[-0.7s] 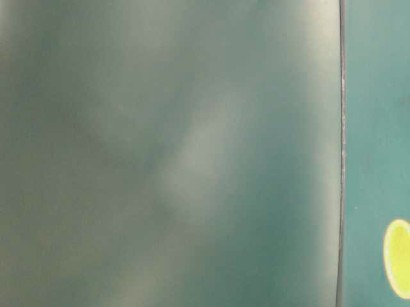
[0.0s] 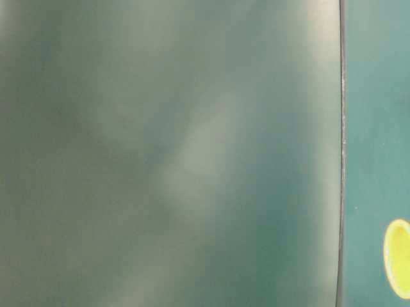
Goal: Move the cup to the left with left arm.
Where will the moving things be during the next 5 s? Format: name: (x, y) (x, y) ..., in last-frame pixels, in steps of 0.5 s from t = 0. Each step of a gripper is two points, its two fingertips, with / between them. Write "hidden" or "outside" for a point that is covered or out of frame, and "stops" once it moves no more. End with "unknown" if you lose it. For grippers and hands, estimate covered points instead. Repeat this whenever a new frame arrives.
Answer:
yellow plastic cup: (398, 258) (398, 258) (398, 258) (398, 258) (398, 254) (397, 250) (392, 272) (386, 295) hidden hidden hidden
black robot gripper: outside outside outside (406, 282)/(409, 304) (404, 255)/(409, 292) (402, 248)/(409, 281) outside outside outside outside outside

